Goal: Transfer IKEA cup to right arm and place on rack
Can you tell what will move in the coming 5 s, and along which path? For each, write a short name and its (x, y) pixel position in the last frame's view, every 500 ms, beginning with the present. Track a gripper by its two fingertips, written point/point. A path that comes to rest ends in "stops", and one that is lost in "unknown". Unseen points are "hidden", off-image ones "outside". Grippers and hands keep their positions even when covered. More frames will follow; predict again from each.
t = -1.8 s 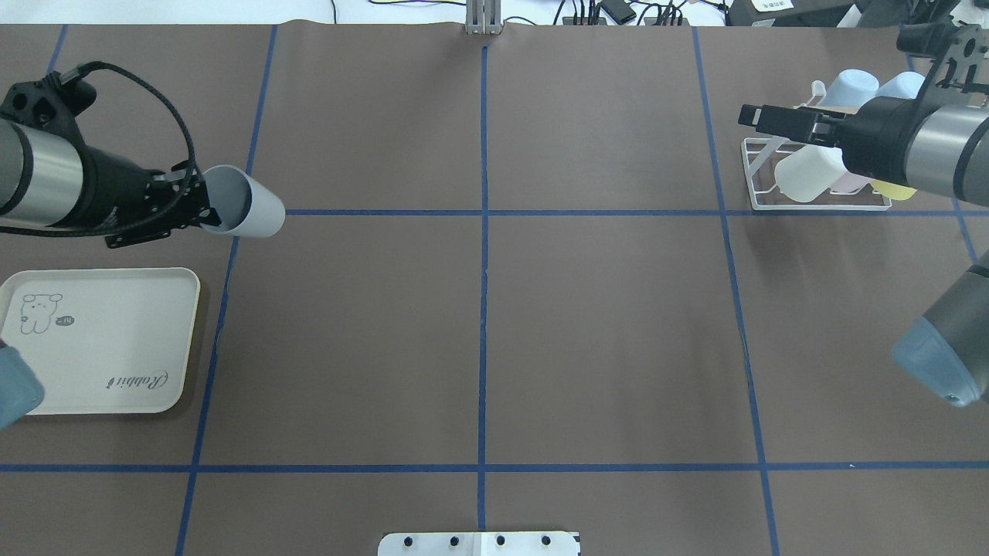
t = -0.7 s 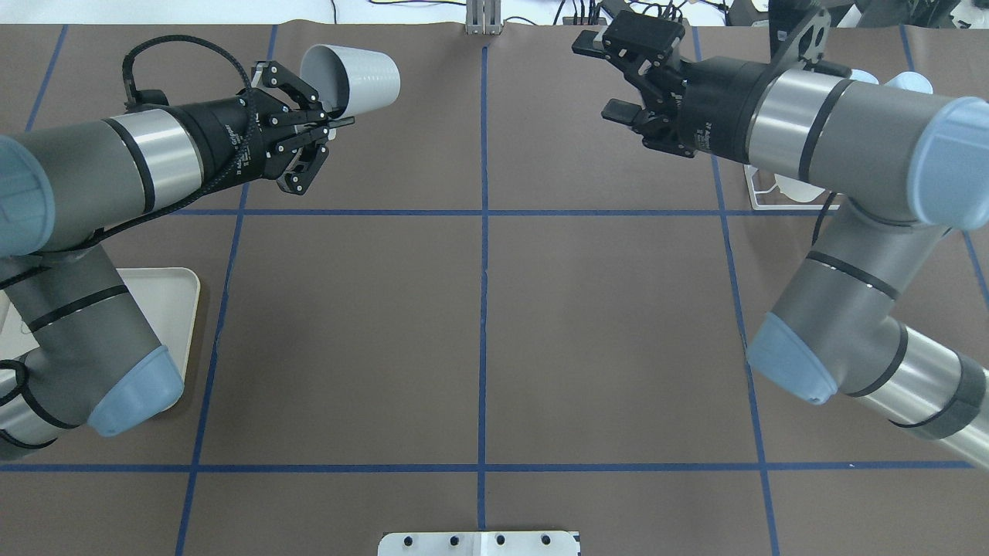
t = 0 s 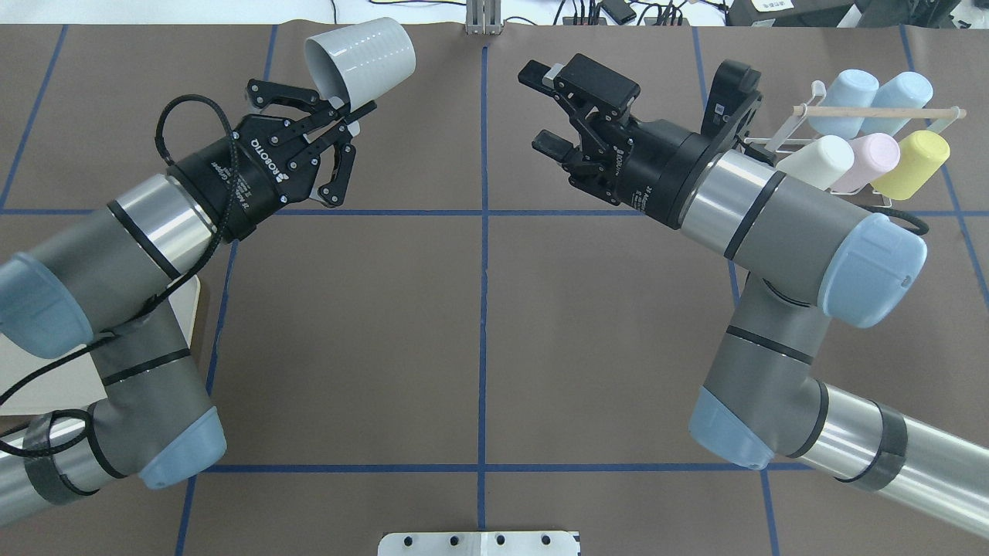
pale grey IKEA cup: (360, 60) (408, 105) (444, 130) (469, 145) (475, 148) (479, 151) (476, 156) (475, 157) (493, 127) (569, 61) (675, 2)
robot's left gripper: (373, 103)/(371, 101) (417, 148)/(416, 146) (461, 174)/(459, 171) (480, 185)/(479, 182) (486, 188)/(485, 186) (488, 192)/(487, 189) (491, 196)/(489, 194) (500, 219)/(475, 176) (496, 240)/(451, 163) (444, 246)/(397, 165) (363, 260)/(331, 182)
robot's right gripper: (525, 73)/(538, 135) (516, 77)/(526, 140) (502, 85)/(514, 146) (495, 92)/(508, 152) (489, 103)/(503, 162) (485, 101)/(498, 160) (483, 100)/(497, 158) (479, 107)/(489, 149) (493, 80)/(502, 124) outside/(570, 43) outside

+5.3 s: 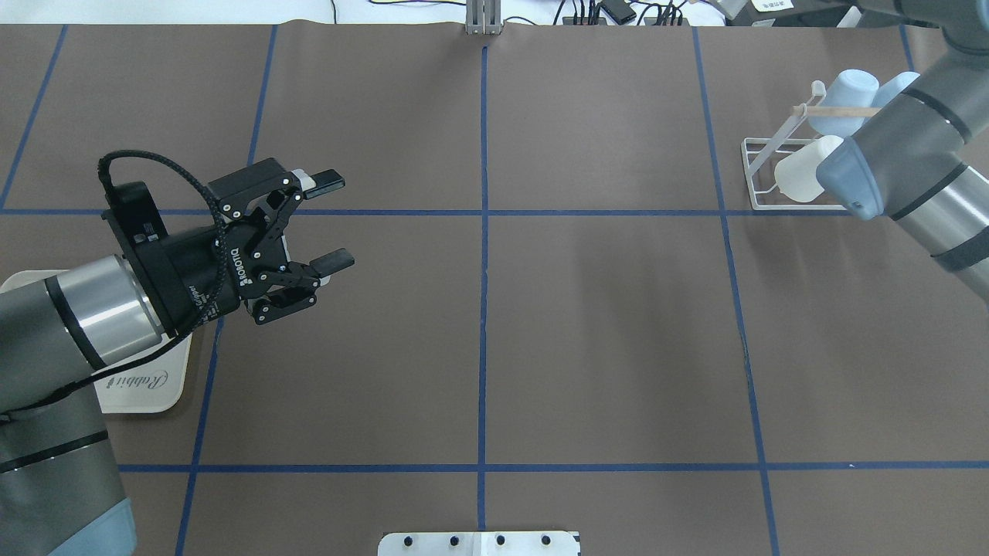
pale grey IKEA cup: hidden hidden (825, 28) (830, 43) (834, 60) (829, 70) (824, 80) (815, 93) (804, 107) stops
robot's left gripper: (348, 252)/(340, 182) (275, 264)/(298, 214) (183, 274)/(217, 238) (117, 280)/(163, 262) (52, 280)/(104, 277) (44, 280)/(96, 279) outside/(43, 297) outside/(20, 289) outside outside outside
robot's right gripper: outside outside outside (816, 20)/(863, 19) (817, 36)/(864, 35) (812, 48)/(858, 47) (806, 62)/(851, 60) (796, 75)/(852, 71) (809, 50)/(872, 43) outside (977, 23)/outside

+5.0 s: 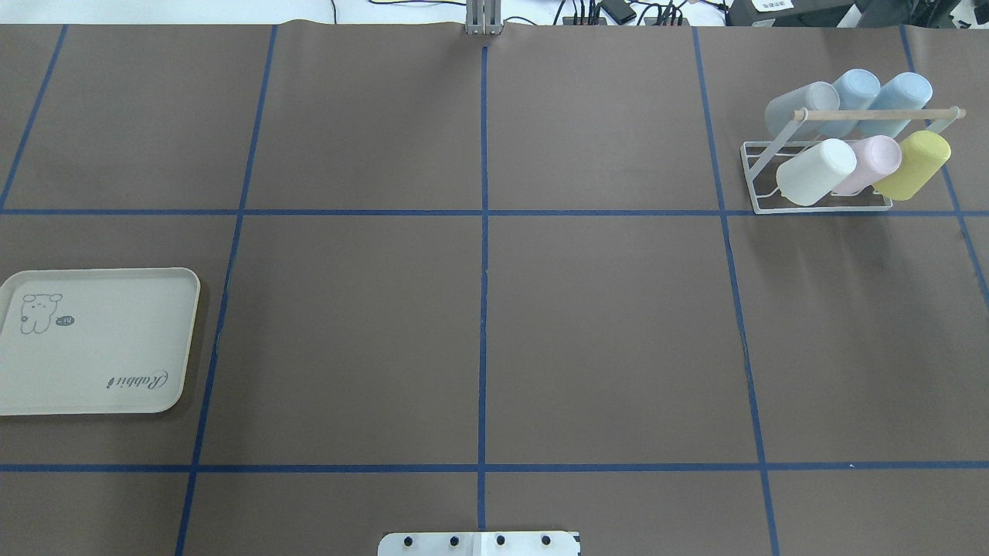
robot's right gripper: (976, 21)/outside outside outside outside outside outside outside outside stops

